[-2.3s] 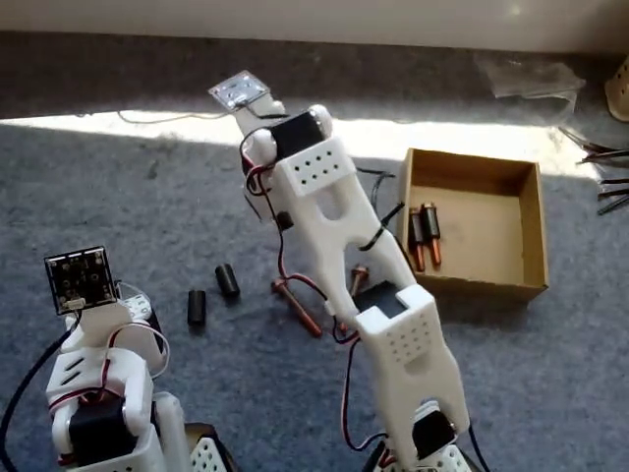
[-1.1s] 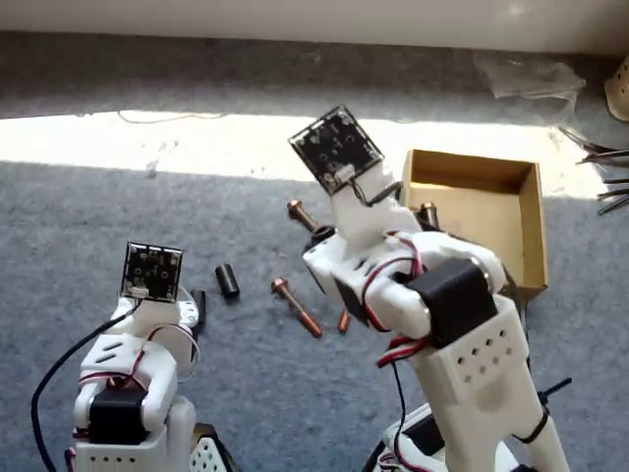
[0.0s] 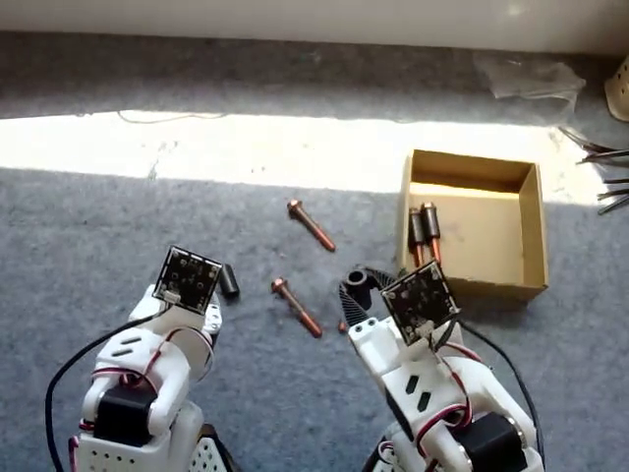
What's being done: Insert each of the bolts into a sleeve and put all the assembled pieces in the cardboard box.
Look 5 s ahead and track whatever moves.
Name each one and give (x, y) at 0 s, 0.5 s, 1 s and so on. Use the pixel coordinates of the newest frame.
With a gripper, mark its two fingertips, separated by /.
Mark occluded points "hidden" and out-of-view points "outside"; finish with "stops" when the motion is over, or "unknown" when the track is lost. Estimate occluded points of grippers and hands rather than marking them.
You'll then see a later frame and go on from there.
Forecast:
left gripper: (194, 280)/(200, 282) (224, 260)/(236, 261) (253, 239)/(272, 240) (277, 228)/(301, 222) (285, 225)/(312, 212) (286, 223)/(312, 209) (288, 222)/(313, 207) (288, 222)/(312, 207) (291, 223)/(312, 210) (294, 222)/(309, 212) (296, 222)/(308, 214)

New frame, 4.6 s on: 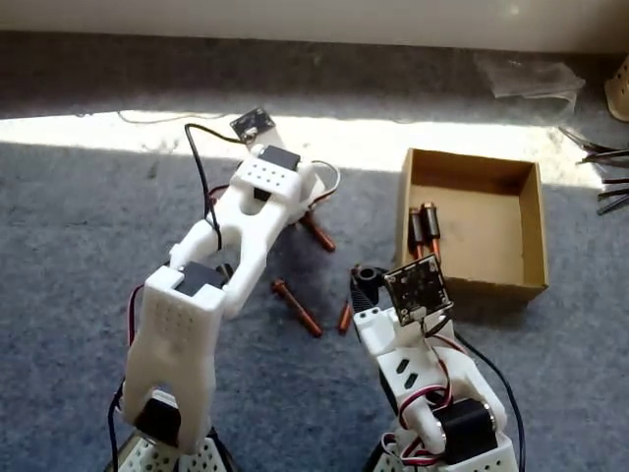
black cylindrical sleeve: (367, 281) (367, 281) (367, 281) (367, 281) (364, 285) (360, 289) (353, 296) (340, 299) (339, 279) (327, 257) (314, 244)
copper-coloured bolt: (311, 224) (309, 226) (308, 227) (304, 231) (295, 230) (285, 228) (275, 215) (252, 223) (234, 237) (239, 221) (242, 201)
left gripper: (295, 222)/(309, 212) (296, 222)/(308, 214) (295, 224)/(307, 215) (293, 229)/(304, 221) (288, 224)/(299, 219) (281, 215)/(293, 216) (275, 197)/(288, 201) (254, 198)/(267, 203) (236, 211)/(250, 216) (236, 203)/(251, 207) (237, 186)/(255, 189)
right gripper: (355, 278)/(378, 272) (355, 278)/(378, 272) (355, 278)/(378, 272) (355, 278)/(378, 272) (352, 283)/(375, 277) (347, 289)/(372, 282) (339, 296)/(364, 288) (326, 299)/(350, 290) (325, 278)/(350, 268) (313, 255)/(337, 245) (301, 242)/(324, 231)

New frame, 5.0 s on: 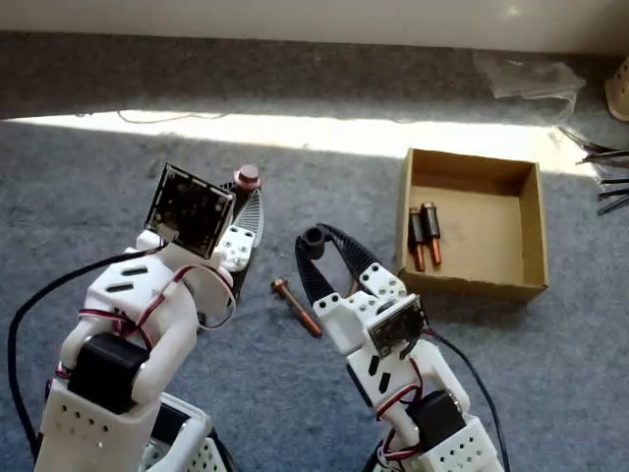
black cylindrical sleeve: (313, 243) (314, 255) stops
copper-coloured bolt: (242, 200) (243, 175) (286, 183) (267, 182) (285, 206) (297, 210) (306, 210) (312, 211) (311, 213) (309, 218) (310, 227)
left gripper: (237, 185)/(255, 188) (235, 162)/(254, 165) (277, 167)/(297, 172) (251, 171)/(273, 168) (274, 196)/(296, 196) (286, 200)/(308, 201) (296, 200)/(317, 202) (302, 200)/(323, 203) (300, 203)/(322, 205) (297, 208)/(318, 211) (299, 219)/(320, 222)
right gripper: (301, 241)/(323, 230) (301, 253)/(324, 242) stops

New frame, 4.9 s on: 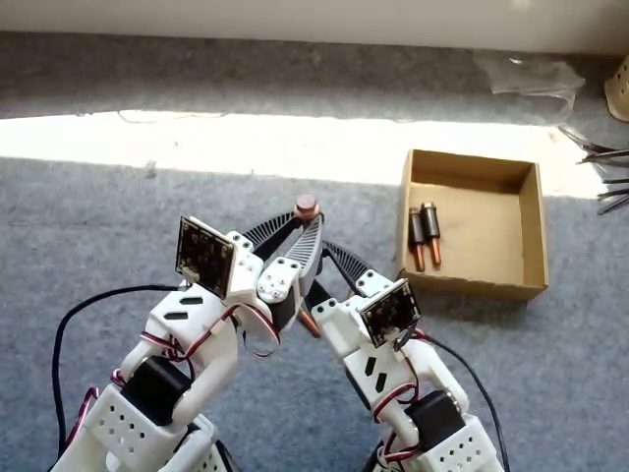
black cylindrical sleeve: (314, 257) hidden hidden (313, 258) (313, 262) (313, 266) (354, 259) (404, 250) hidden hidden hidden
copper-coloured bolt: (309, 222) (313, 242) (313, 251) (313, 258) (313, 261) (313, 264) (354, 257) (404, 248) (438, 234) (457, 222) (456, 226)
left gripper: (298, 213)/(318, 216) (303, 233)/(323, 237) (304, 228)/(334, 238) (278, 224)/(309, 234) (212, 219)/(233, 225) (146, 215)/(156, 216) (145, 240)/(152, 240) (160, 271)/(167, 272) (168, 286)/(175, 287) stops
right gripper: (301, 255)/(324, 244) (301, 255)/(324, 244) (300, 255)/(324, 245) (300, 257)/(324, 246) (300, 259)/(324, 249) (300, 262)/(324, 252) (340, 255)/(365, 247) (391, 246)/(416, 240) (426, 231)/(450, 227) (447, 215)/(468, 214) (446, 218)/(466, 217)

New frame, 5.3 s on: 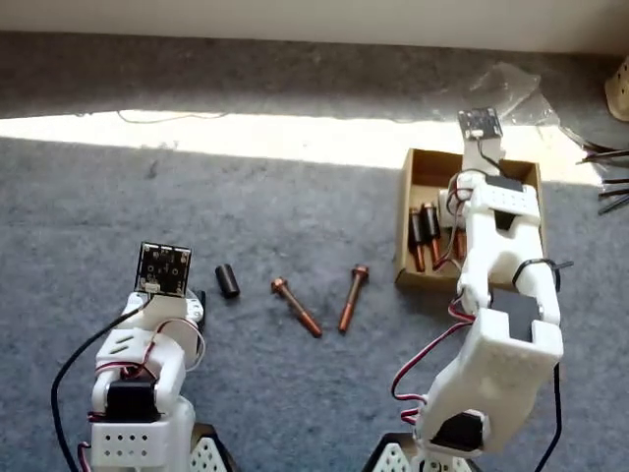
left gripper: (170, 288)/(177, 289) (170, 288)/(177, 289) (160, 291)/(166, 291) (149, 293)/(156, 294) (139, 296)/(145, 296) (140, 296)/(146, 296) (136, 297)/(143, 296) (122, 299)/(129, 298) stops
right gripper: (445, 220)/(465, 218) (442, 221)/(466, 218) (396, 209)/(414, 206) (350, 196)/(363, 193) (304, 184)/(312, 181) (316, 267)/(323, 263) (286, 314)/(294, 309) (268, 295)/(280, 287) (231, 279)/(249, 268) (219, 276)/(240, 266) (214, 277)/(237, 269)

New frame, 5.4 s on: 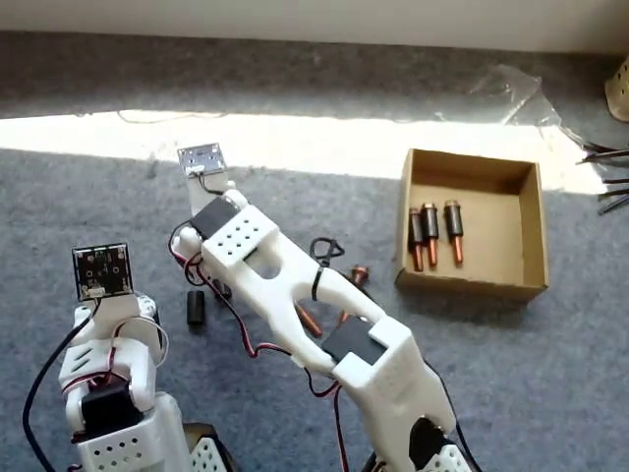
black cylindrical sleeve: (221, 282) (225, 281) (229, 280) (233, 278) (250, 238) (265, 184) (308, 195) (351, 205) (365, 240) (372, 280) (379, 320)
right gripper: (209, 278)/(235, 270) (214, 278)/(237, 271) (219, 278)/(239, 271) (223, 278)/(241, 271) (239, 233)/(258, 228) (254, 178)/(274, 172) (296, 193)/(318, 186) (338, 207)/(361, 199) (353, 242)/(375, 233) (361, 281)/(382, 273) (370, 320)/(388, 313)

